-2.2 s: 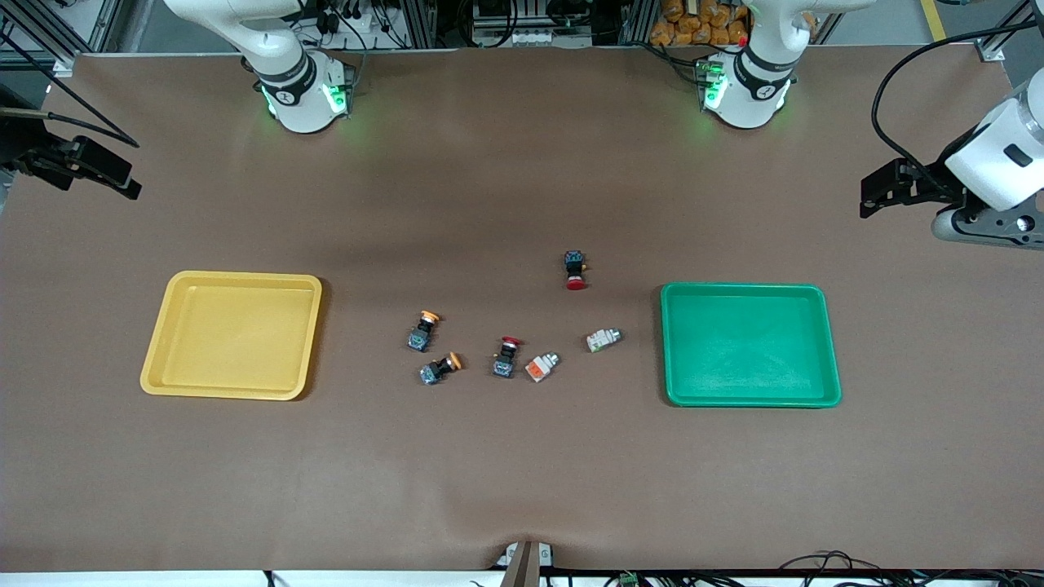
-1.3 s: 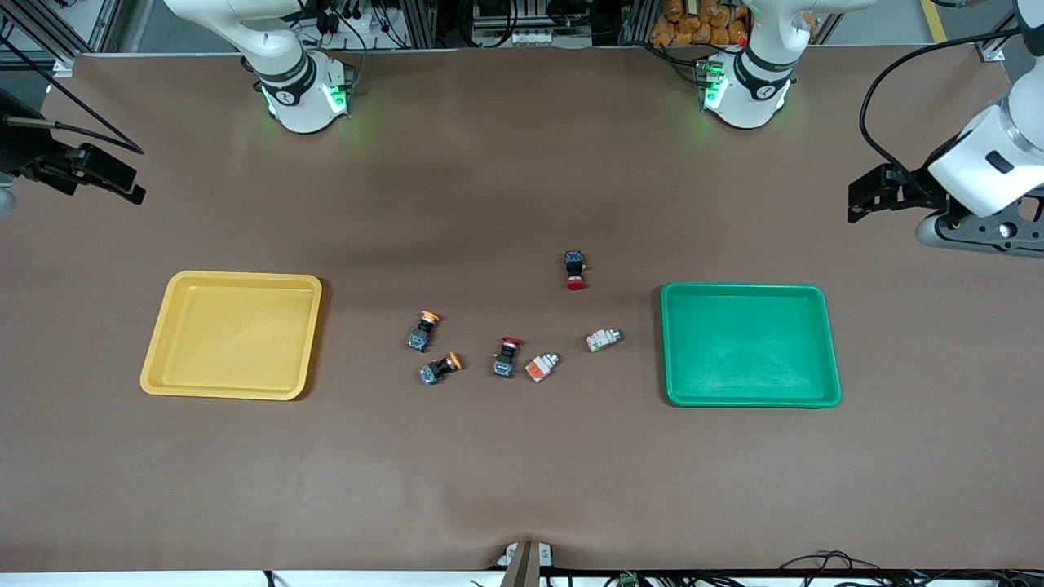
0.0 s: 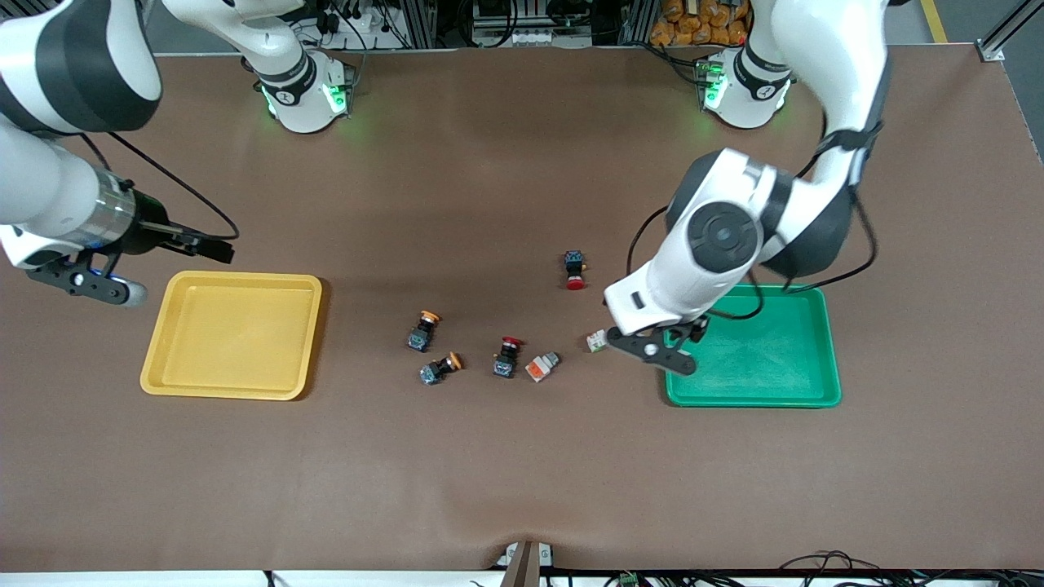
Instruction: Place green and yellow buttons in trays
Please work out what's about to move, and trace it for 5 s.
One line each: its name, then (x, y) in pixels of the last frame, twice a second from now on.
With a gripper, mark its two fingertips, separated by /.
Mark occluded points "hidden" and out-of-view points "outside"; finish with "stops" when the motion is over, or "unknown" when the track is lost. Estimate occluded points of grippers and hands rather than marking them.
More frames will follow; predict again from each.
yellow-capped push button: (423, 331) (423, 331) (423, 331) (423, 331) (423, 331) (423, 331) (419, 331) (400, 329) hidden (209, 333) (209, 333)
white and orange push button: (604, 339) hidden hidden hidden hidden hidden hidden (785, 347) stops
robot's left gripper: (618, 316)/(669, 336) (593, 331)/(636, 355) (574, 333)/(611, 356) (580, 337)/(613, 355) (586, 339)/(599, 344) (604, 357)/(619, 361) (720, 361)/(737, 359) (770, 343)/(786, 338) (721, 352)/(769, 345) (606, 348)/(655, 356) (536, 335)/(580, 356)
robot's right gripper: (177, 240)/(230, 256) (202, 256)/(251, 275) (238, 266)/(281, 290) (288, 278)/(324, 310) (336, 299)/(369, 329) (390, 315)/(422, 342) (416, 323)/(436, 339) (382, 319)/(397, 331) (262, 309)/(280, 319) (184, 316)/(209, 323) (205, 313)/(243, 328)

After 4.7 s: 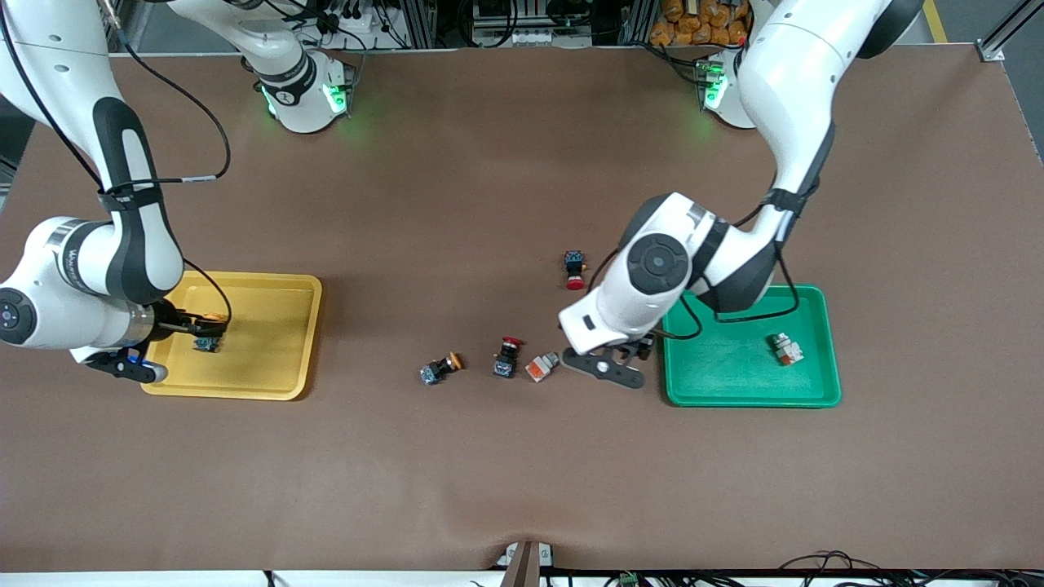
yellow-capped push button: (440, 369) (440, 369) (440, 369) (440, 369) (440, 369) (440, 369) (434, 366) (394, 353) (343, 342) (293, 331) (248, 321)
white and orange push button: (542, 367) (542, 367) (542, 367) (542, 367) (542, 367) (542, 367) hidden hidden hidden hidden (747, 346)
robot's left gripper: (575, 339)/(623, 355) (518, 328)/(558, 355) (520, 339)/(553, 370) (526, 348)/(558, 378) (526, 352)/(557, 381) (533, 364)/(548, 377) (546, 364)/(562, 377) (596, 353)/(618, 363) (698, 348)/(721, 348) (749, 349)/(770, 346) (738, 355)/(772, 349)
robot's right gripper: (185, 315)/(223, 326) (230, 312)/(266, 331) (283, 315)/(315, 340) (326, 328)/(351, 360) (385, 352)/(402, 388) (411, 358)/(426, 395) (427, 361)/(441, 388) (371, 348)/(382, 363) (263, 335)/(278, 345) (219, 328)/(251, 344) (226, 321)/(264, 339)

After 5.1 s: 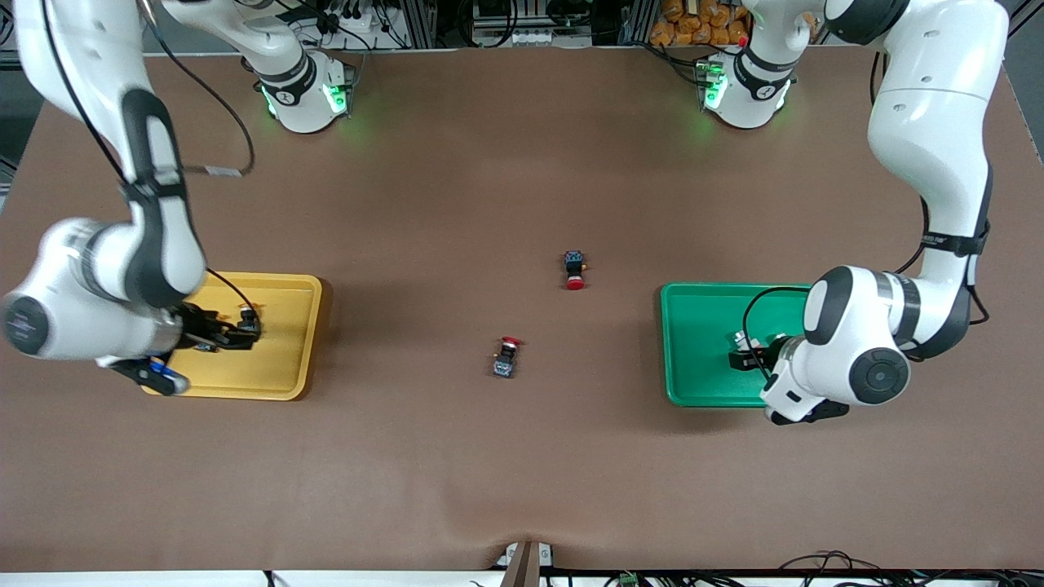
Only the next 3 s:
robot's left gripper: (738, 357)/(778, 350) (752, 358)/(800, 349) (809, 326)/(869, 318) (867, 229)/(939, 231) (893, 173)/(967, 180) (900, 165)/(976, 172) (893, 161)/(969, 169)
robot's right gripper: (218, 317)/(257, 335) (153, 254)/(199, 269) (96, 198)/(149, 210) (88, 196)/(142, 209) (73, 197)/(130, 204) (66, 184)/(125, 190) (60, 180)/(122, 186)

